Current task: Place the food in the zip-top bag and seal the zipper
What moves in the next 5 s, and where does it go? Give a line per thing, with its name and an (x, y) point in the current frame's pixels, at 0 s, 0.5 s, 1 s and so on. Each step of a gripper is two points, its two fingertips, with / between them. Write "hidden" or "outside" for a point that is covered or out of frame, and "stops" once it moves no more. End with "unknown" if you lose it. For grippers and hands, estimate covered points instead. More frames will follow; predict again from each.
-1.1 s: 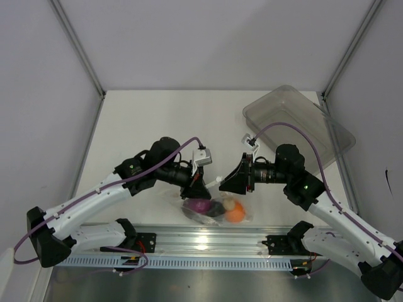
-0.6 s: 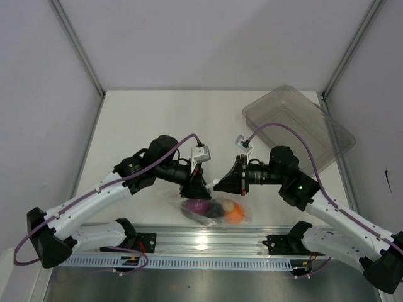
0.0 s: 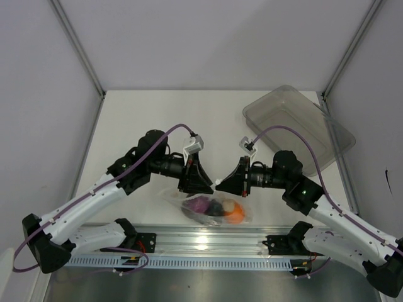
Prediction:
clear zip-top bag of food: (209, 206) (209, 206) (209, 206) (209, 206) (209, 206) (209, 206) (209, 206) (209, 203) (211, 200) (212, 197) (214, 193)
robot's left gripper: (214, 186)/(214, 191) (218, 184)/(218, 190) (219, 177)/(220, 184) (220, 177)/(221, 183) (220, 180)/(220, 182) (220, 181)/(220, 183) (219, 182)/(219, 182) (218, 181)/(218, 181) (209, 185)/(209, 185) (201, 187)/(201, 187) (188, 187)/(188, 187)
robot's right gripper: (216, 187)/(216, 187) (216, 188)/(216, 188) (216, 189)/(216, 189) (216, 189)/(216, 189) (216, 188)/(216, 188) (215, 187)/(215, 187) (216, 186)/(216, 186) (221, 179)/(221, 179) (227, 174)/(227, 174) (234, 168)/(234, 168) (240, 163)/(240, 163)

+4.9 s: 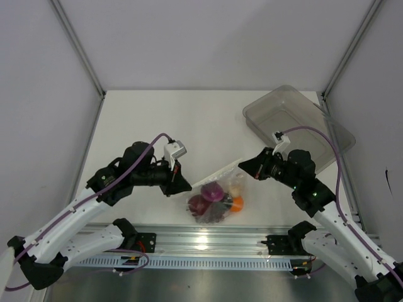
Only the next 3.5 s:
clear zip-top bag of food: (214, 194) (213, 192) (213, 192) (212, 189) (211, 179) (213, 159) stops
robot's left gripper: (191, 187)/(191, 187) (180, 190)/(180, 190) (174, 191)/(174, 191) (171, 182)/(181, 187) (154, 156)/(175, 167) (164, 168)/(182, 180) (169, 171)/(186, 183) (175, 172)/(190, 182)
robot's right gripper: (240, 164)/(240, 164) (242, 162)/(242, 162) (241, 162)/(241, 162) (238, 160)/(238, 160) (234, 145)/(234, 145) (230, 125)/(230, 125) (229, 122)/(242, 125) (239, 132)/(261, 134)

